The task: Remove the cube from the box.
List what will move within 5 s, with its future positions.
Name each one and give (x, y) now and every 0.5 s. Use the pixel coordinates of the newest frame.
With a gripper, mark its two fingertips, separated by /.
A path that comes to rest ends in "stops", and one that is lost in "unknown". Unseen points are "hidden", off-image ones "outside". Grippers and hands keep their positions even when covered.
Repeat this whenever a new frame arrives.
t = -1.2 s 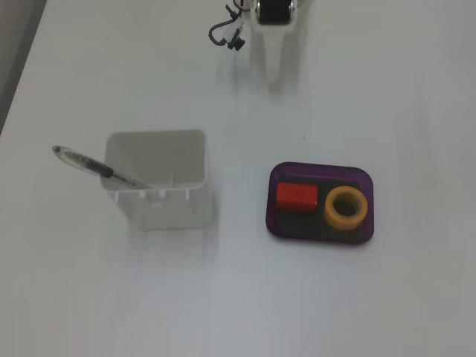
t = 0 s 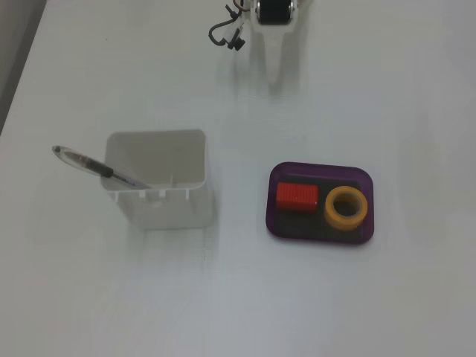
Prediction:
red cube: (297, 197) (297, 197) (297, 197) (297, 197) (297, 197) (297, 197) (298, 192) (303, 151) (298, 109) (292, 115) (291, 125)
gripper: (272, 82)/(272, 82) (272, 79)/(272, 79) (273, 58)/(273, 58) (335, 99)/(340, 108) (325, 177)/(329, 198) (296, 193)/(296, 216) (295, 195)/(295, 200) (304, 169)/(304, 174) (295, 111)/(295, 116) (289, 122)/(290, 126) (288, 126)/(292, 137)

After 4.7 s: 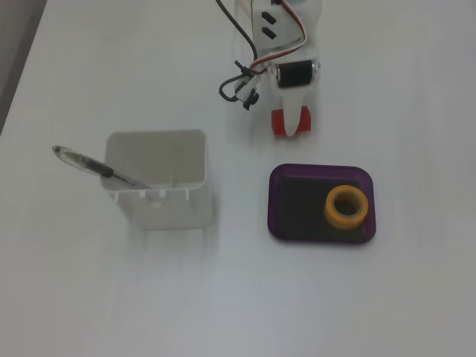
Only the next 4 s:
gripper: (289, 126)/(290, 130) (281, 119)/(285, 133) (258, 80)/(258, 82) (263, 91)/(259, 95) (283, 82)/(283, 82) stops

